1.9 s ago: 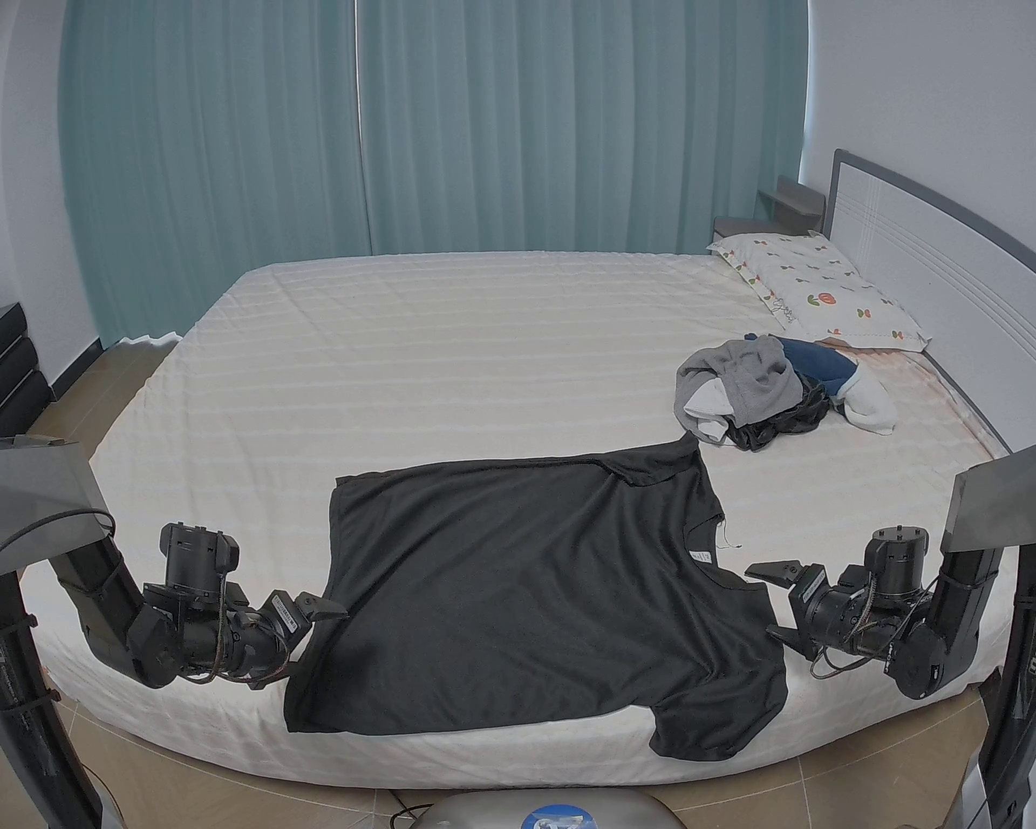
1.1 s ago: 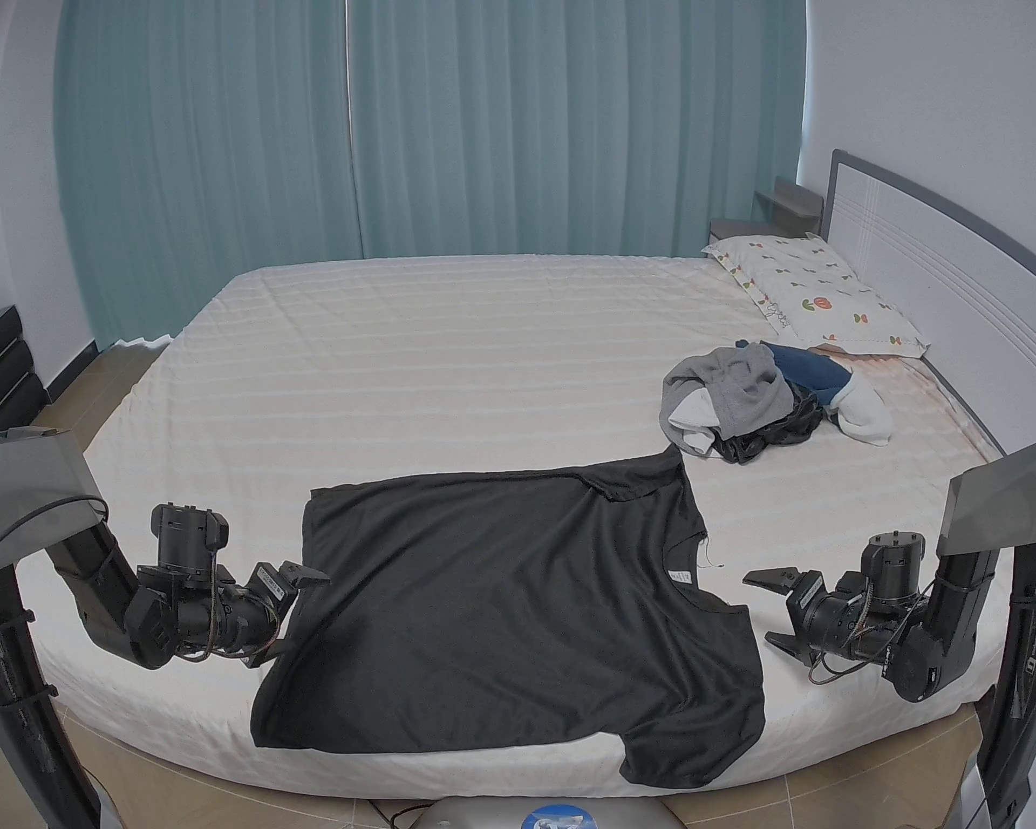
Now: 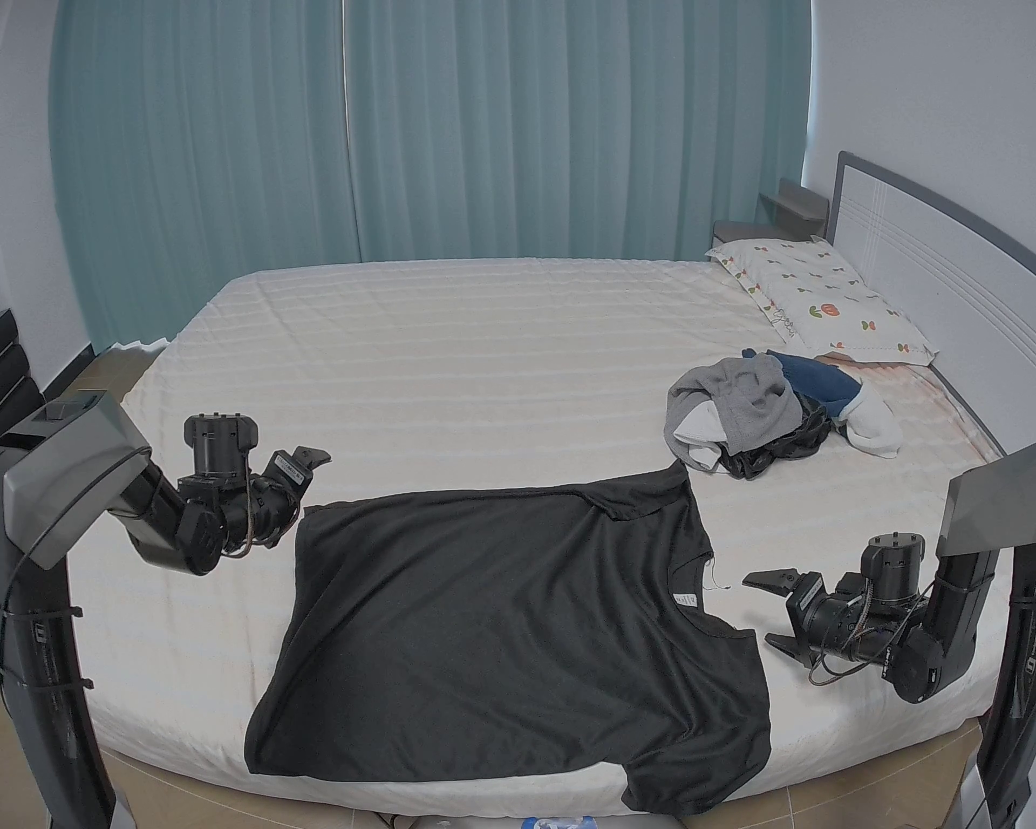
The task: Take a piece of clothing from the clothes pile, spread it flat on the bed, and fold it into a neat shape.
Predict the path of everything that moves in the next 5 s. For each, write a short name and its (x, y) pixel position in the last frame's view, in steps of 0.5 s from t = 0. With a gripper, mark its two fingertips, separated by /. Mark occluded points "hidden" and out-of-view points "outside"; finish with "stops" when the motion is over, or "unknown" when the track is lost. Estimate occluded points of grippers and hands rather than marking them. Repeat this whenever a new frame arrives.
robot's left gripper: (294, 515)/(326, 457) (297, 500)/(330, 450) (296, 524)/(333, 479) (313, 506)/(319, 500) (300, 478)/(302, 475) (291, 476)/(293, 473) (275, 496)/(301, 454) (288, 511)/(307, 454) (295, 515)/(314, 455) (303, 518)/(323, 459) (306, 519)/(326, 459)
robot's right gripper: (749, 573)/(769, 629) (748, 573)/(768, 629) (747, 574)/(768, 629) (748, 574)/(768, 629) (748, 573)/(768, 628) (748, 573)/(768, 628) (747, 573)/(768, 629) (746, 541)/(768, 596) (692, 469)/(724, 525) (643, 451)/(681, 501) (645, 480)/(658, 494)

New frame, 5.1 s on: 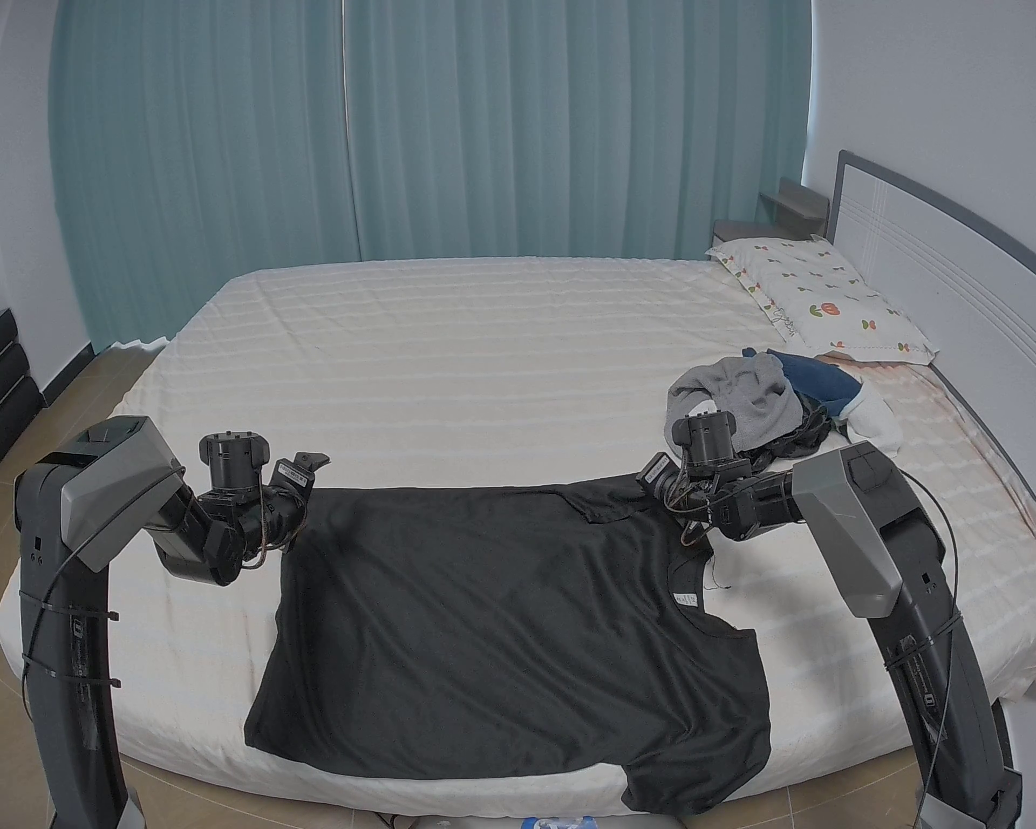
robot's left gripper: (306, 519)/(327, 460) (307, 519)/(327, 459) (307, 519)/(327, 460) (306, 519)/(327, 460) (307, 519)/(327, 460) (307, 518)/(327, 459) (307, 518)/(327, 459) (307, 519)/(327, 460) (305, 511)/(327, 451) (309, 594)/(338, 531) (313, 609)/(343, 544)
robot's right gripper: (649, 480)/(652, 484) (652, 429)/(663, 442) (659, 434)/(698, 472) (680, 489)/(724, 521) (659, 491)/(703, 520) (696, 494)/(699, 496) (708, 471)/(710, 473) (690, 472)/(733, 504) (719, 532)/(762, 570) (745, 608)/(781, 648) (732, 641)/(775, 670)

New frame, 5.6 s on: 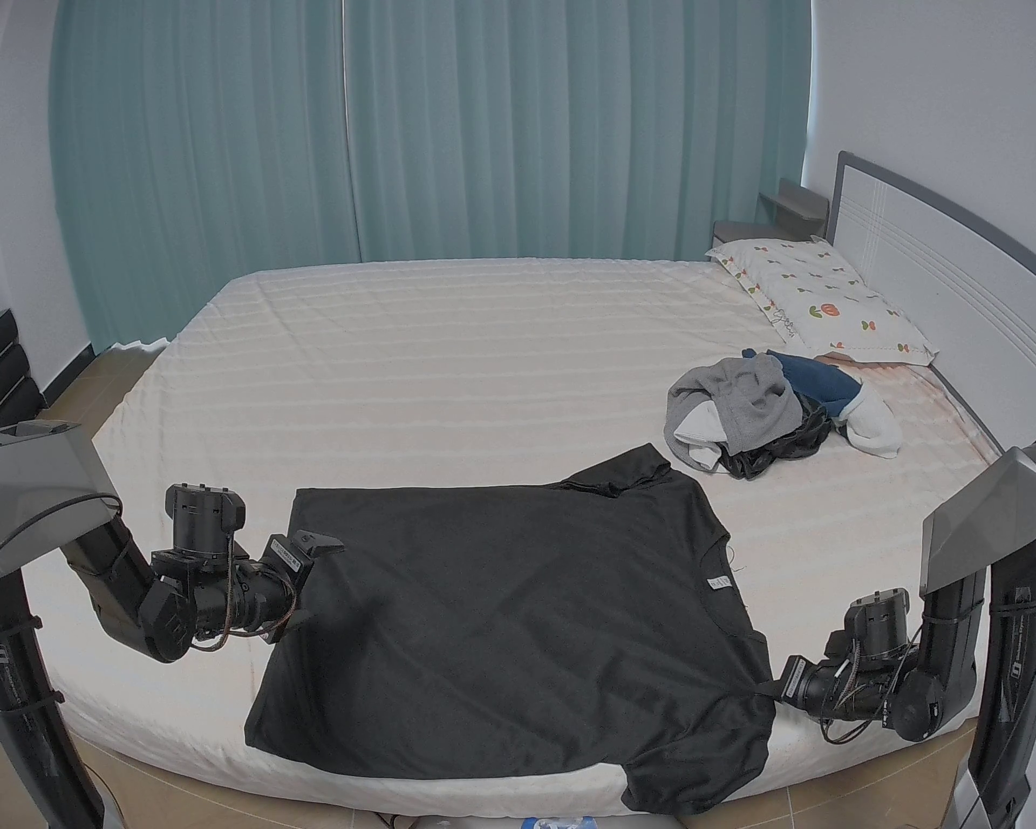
black T-shirt: (515, 628) (516, 628) (517, 615) (517, 594) (516, 585) stops
robot's left gripper: (310, 610)/(341, 546) (309, 618)/(342, 556) (313, 630)/(348, 569) (299, 629)/(340, 576) (250, 656)/(305, 622) (250, 680)/(306, 650) (274, 680)/(284, 675) (261, 698)/(265, 697) (247, 701)/(279, 692) (255, 698)/(313, 679) (256, 693)/(315, 683)
robot's right gripper: (760, 682)/(763, 683) (752, 670)/(781, 688) (752, 619)/(782, 662) stops

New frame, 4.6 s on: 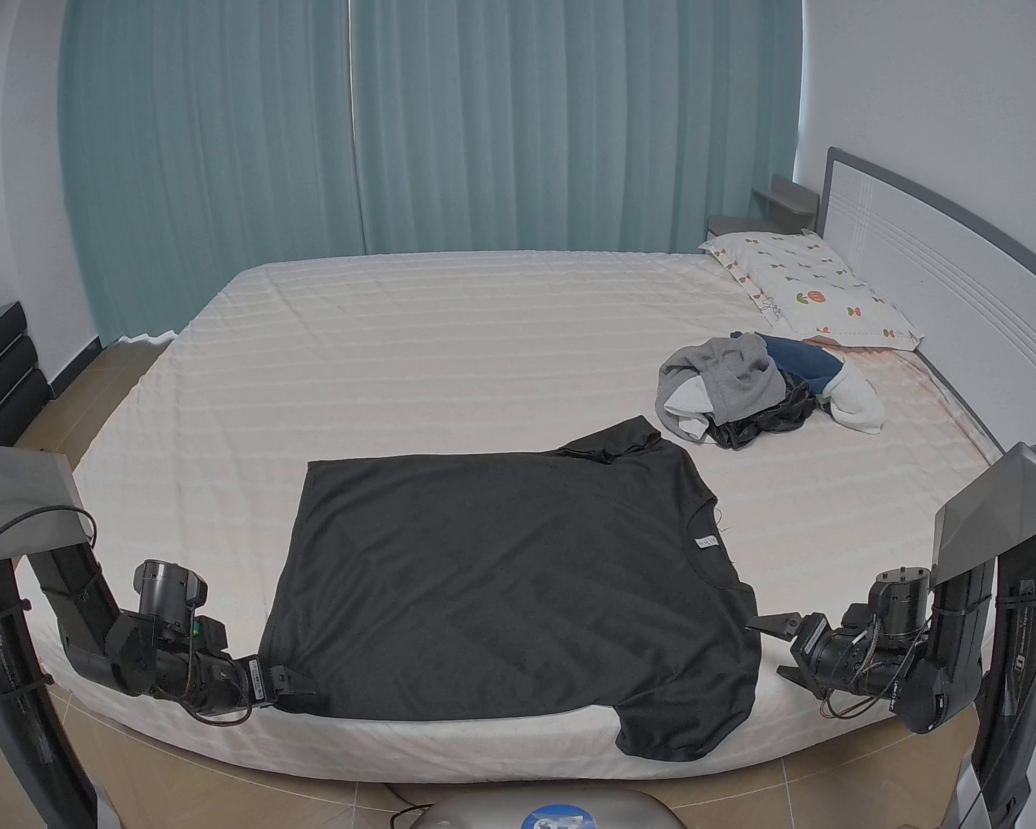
robot's left gripper: (252, 700)/(311, 686) (258, 694)/(317, 684) (264, 703)/(323, 692) (268, 702)/(323, 681) (280, 690)/(291, 685) (280, 674)/(284, 672) (277, 638)/(279, 636) (273, 628)/(275, 625) stops
robot's right gripper: (753, 617)/(781, 662) (753, 617)/(781, 662) (753, 617)/(781, 662) (753, 618)/(781, 662) (753, 618)/(781, 663) (745, 623)/(775, 666) (723, 623)/(758, 657) (740, 595)/(742, 596) (727, 562)/(750, 585) (731, 597)/(768, 629) (705, 635)/(747, 655)

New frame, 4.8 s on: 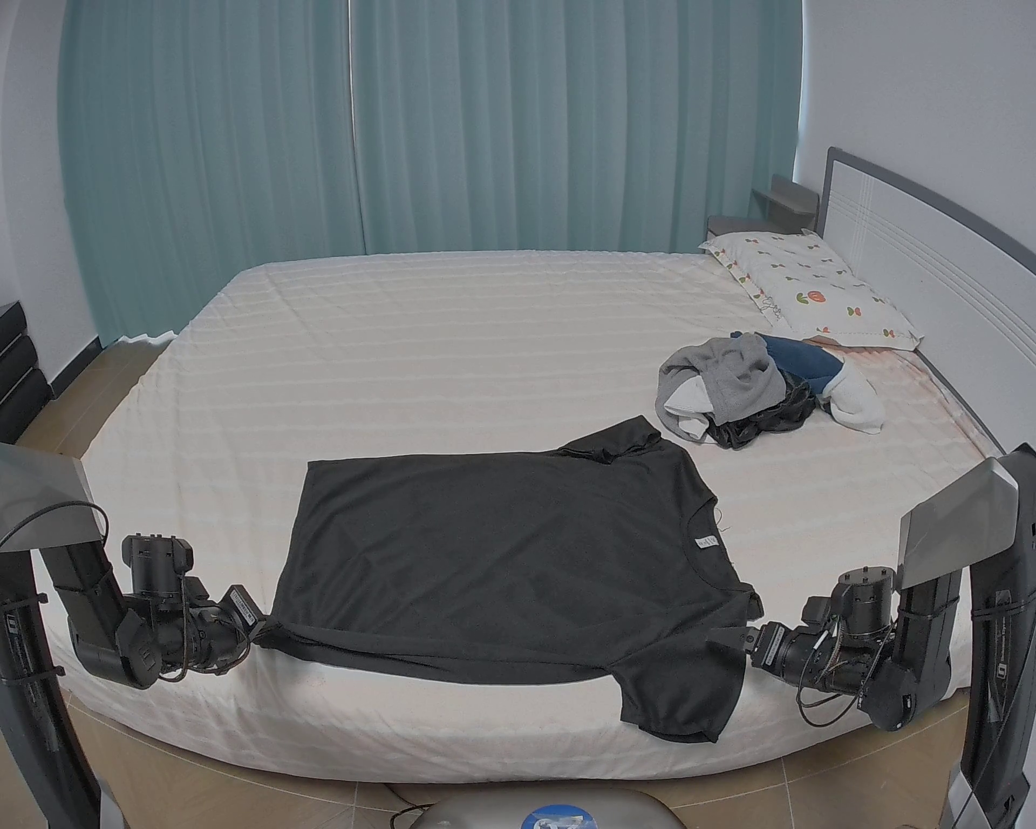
black T-shirt: (520, 572) (520, 572) (520, 572) (521, 575) (518, 585) (515, 595) (510, 612) (508, 626) (509, 623) (510, 592) (510, 583)
robot's left gripper: (273, 623)/(275, 620) (273, 623)/(276, 620) (273, 624)/(275, 621) (262, 631)/(264, 629) (247, 665)/(251, 664) (236, 686)/(240, 686) (228, 711)/(233, 712) (227, 735)/(231, 736) (223, 713)/(227, 714) (241, 630)/(245, 628) (243, 603)/(246, 601)
robot's right gripper: (713, 626)/(754, 649) (698, 638)/(740, 657) (737, 657)/(739, 658) (754, 678)/(756, 679) (759, 697)/(761, 697) (762, 723)/(764, 722) (771, 735)/(774, 735) (784, 752)/(787, 751) (790, 728)/(793, 727) (787, 619)/(790, 619) (782, 580)/(785, 580)

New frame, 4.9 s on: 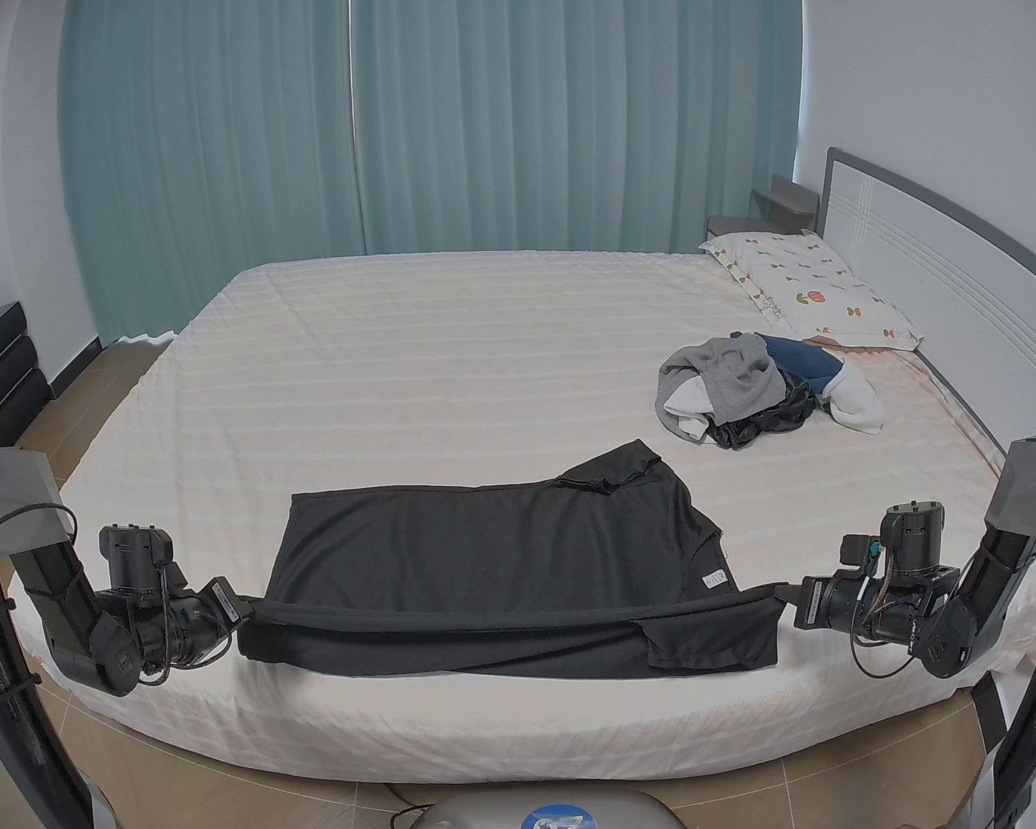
robot's left gripper: (245, 610)/(248, 608) (234, 635)/(237, 633) (214, 675)/(217, 674) (219, 644)/(222, 643) (268, 598)/(271, 595) (274, 590)/(277, 586) (237, 598)/(240, 595) (253, 586)/(255, 582) (272, 574)/(274, 570) (265, 601)/(297, 541) (269, 605)/(298, 541)
robot's right gripper: (782, 582)/(785, 582) (787, 606)/(790, 606) (791, 638)/(794, 637) (780, 599)/(783, 599) (759, 567)/(762, 567) (744, 549)/(747, 550) (742, 543)/(745, 544) (744, 538)/(747, 538) (731, 543)/(734, 544) (708, 537)/(748, 553) (710, 544)/(746, 583)

